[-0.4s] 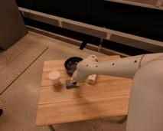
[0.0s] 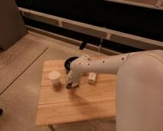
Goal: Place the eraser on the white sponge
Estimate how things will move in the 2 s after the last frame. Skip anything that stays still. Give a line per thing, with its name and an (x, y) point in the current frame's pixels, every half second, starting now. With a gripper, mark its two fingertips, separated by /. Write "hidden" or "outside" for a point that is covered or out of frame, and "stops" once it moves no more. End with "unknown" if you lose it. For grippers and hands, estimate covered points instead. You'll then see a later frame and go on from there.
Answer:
robot's right gripper: (69, 85)/(70, 85) (69, 87)/(71, 87) (65, 86)/(75, 89) (63, 85)/(77, 88) (63, 83)/(78, 87)

